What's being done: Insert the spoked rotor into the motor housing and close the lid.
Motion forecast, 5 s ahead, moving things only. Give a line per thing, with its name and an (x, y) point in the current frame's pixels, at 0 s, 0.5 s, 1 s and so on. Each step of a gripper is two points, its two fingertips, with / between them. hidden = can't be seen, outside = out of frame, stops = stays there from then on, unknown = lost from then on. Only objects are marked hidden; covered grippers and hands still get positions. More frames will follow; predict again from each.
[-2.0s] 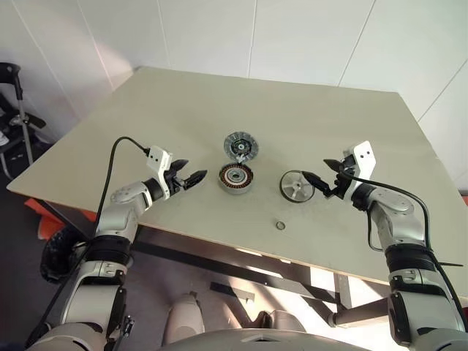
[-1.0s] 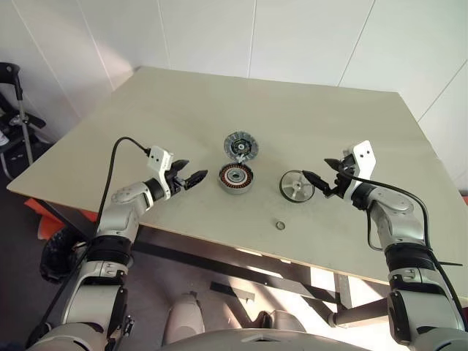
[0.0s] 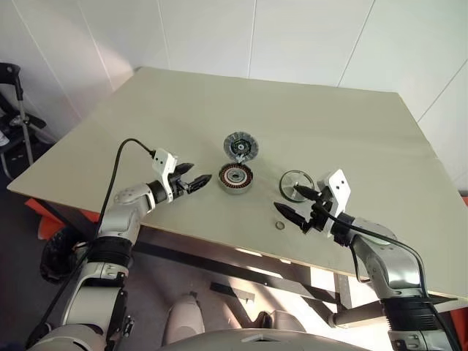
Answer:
small metal ring: (280, 225) (280, 225) (280, 225) (280, 225) (280, 225) (280, 225) (279, 228) (279, 228) (279, 229) (280, 227) (270, 202)
right gripper: (273, 203)/(293, 186) (278, 223)/(297, 204) (278, 231)/(296, 208) (270, 230)/(288, 207) (268, 230)/(283, 210) (275, 226)/(283, 216) (274, 232)/(281, 223) (272, 229)/(279, 220) (274, 230)/(280, 221) (275, 228)/(280, 221) (265, 203)/(271, 197)

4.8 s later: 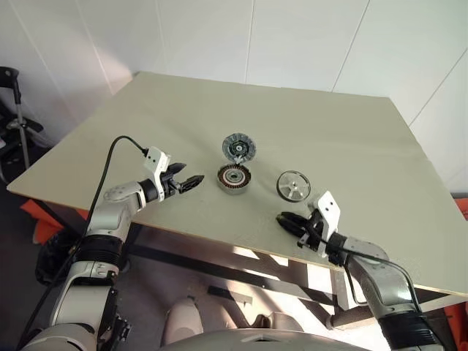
small metal ring: (281, 217) (257, 184) (239, 177) (232, 175) stops
right gripper: (276, 219)/(282, 213) (253, 185)/(259, 180) (236, 179)/(242, 173) (228, 176)/(234, 171) (227, 176)/(233, 171) (224, 176)/(230, 171) (222, 176)/(229, 171) (223, 175)/(229, 170) (223, 175)/(229, 170) (221, 178)/(231, 167) (220, 179)/(231, 167)

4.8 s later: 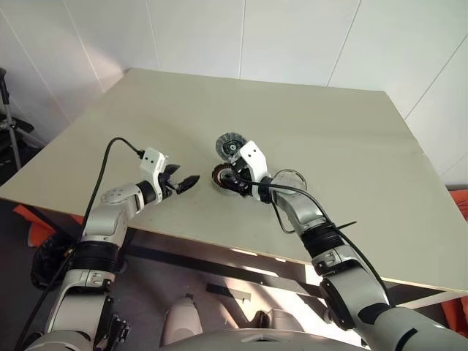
right gripper: (220, 180)/(233, 165) (220, 178)/(229, 169) (220, 176)/(226, 173) (221, 173)/(226, 169) (222, 169)/(227, 166) (222, 166)/(227, 162) (221, 170)/(226, 167) (220, 173)/(225, 170) (220, 172)/(225, 169) (214, 178)/(220, 173) (217, 178)/(223, 174)

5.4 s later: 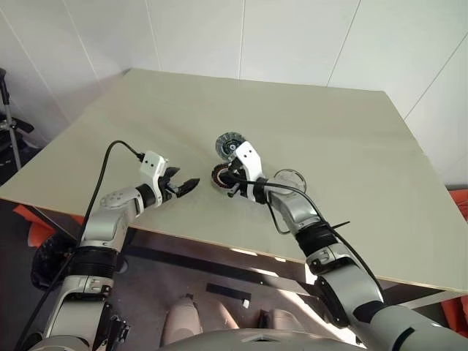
right gripper: (219, 175)/(224, 172) (217, 172)/(223, 169) (222, 167)/(227, 164) (226, 166)/(231, 162) (224, 169)/(229, 165) (222, 173)/(227, 168) (227, 165)/(233, 161) (223, 169)/(228, 166) (234, 160)/(240, 156) (265, 162)/(274, 158) (296, 161)/(311, 158)

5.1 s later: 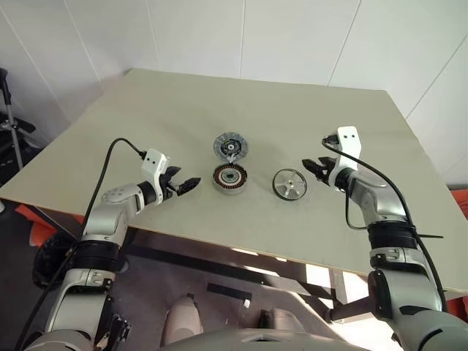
spoked rotor: (289, 185) (290, 184) (291, 183) (290, 182) (288, 182) (286, 182) (269, 172) (249, 165) (238, 165) (228, 168) (232, 169)
right gripper: (302, 161)/(318, 158) (304, 174)/(313, 174) (309, 177)/(313, 176) (304, 181)/(308, 181) (294, 181)/(298, 182) (284, 181)/(288, 184) (265, 171)/(269, 175) (246, 163)/(249, 167) (235, 164)/(238, 168) (224, 166)/(228, 171) (227, 167)/(230, 173)

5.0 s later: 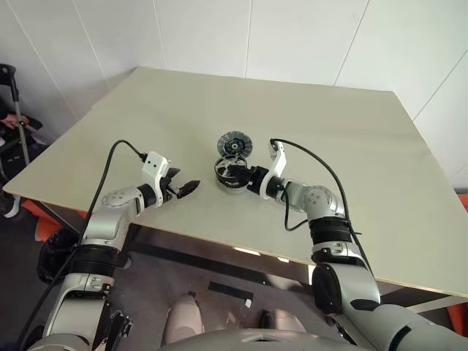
right gripper: (227, 167)/(230, 173) (227, 167)/(230, 173) (229, 168)/(232, 173) (226, 164)/(232, 175) (226, 163)/(233, 174) (230, 160)/(237, 169) (233, 155)/(239, 165) (238, 155)/(243, 164) (240, 158)/(245, 165) (234, 161)/(239, 167) (241, 157)/(245, 165)

